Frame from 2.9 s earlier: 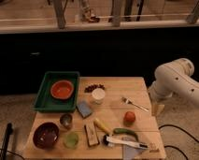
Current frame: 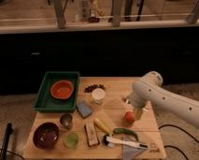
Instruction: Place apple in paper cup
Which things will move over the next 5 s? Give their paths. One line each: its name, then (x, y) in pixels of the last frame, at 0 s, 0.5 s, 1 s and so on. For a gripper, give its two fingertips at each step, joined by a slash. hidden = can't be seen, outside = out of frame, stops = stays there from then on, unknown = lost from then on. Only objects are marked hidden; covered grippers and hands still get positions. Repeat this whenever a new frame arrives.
red apple: (130, 117) (130, 117) (129, 117) (129, 117) (129, 117) (129, 117) (129, 117) (129, 116) (128, 115) (127, 113) (126, 110)
robot's right gripper: (136, 120)/(127, 100) (135, 119)/(125, 99) (134, 119)/(124, 100) (134, 118)/(125, 100) (134, 119)/(125, 100) (133, 120)/(124, 101) (133, 122)/(123, 104) (134, 125)/(124, 107) (131, 121)/(127, 113) (129, 117)/(129, 115) (130, 114)/(129, 113)

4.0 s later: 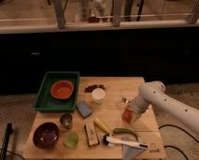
red apple: (128, 115) (127, 113) (126, 110) (125, 108) (124, 105) (123, 102) (122, 100) (119, 98) (116, 98) (113, 97) (111, 97)
robot's right gripper: (131, 121)/(127, 113) (129, 117)/(129, 115) (130, 114)/(129, 113) (130, 113)/(129, 112) (127, 109)/(125, 107) (123, 104)/(122, 103) (121, 100)/(120, 98) (118, 98)/(117, 96) (113, 96)/(112, 95) (110, 97)/(110, 96) (108, 98)/(107, 97)

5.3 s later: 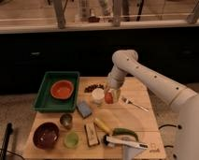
red apple: (109, 98) (108, 97) (108, 94) (107, 91) (105, 90) (103, 88) (100, 86) (99, 89) (99, 94) stops
robot's right gripper: (107, 98)/(106, 97) (106, 97)/(105, 96) (106, 94)/(105, 93) (106, 92)/(105, 91) (103, 89)/(102, 89) (103, 89)/(99, 86) (106, 92)/(93, 82) (107, 92)/(91, 80) (108, 91)/(92, 79) (109, 90)/(93, 77) (109, 90)/(93, 77)

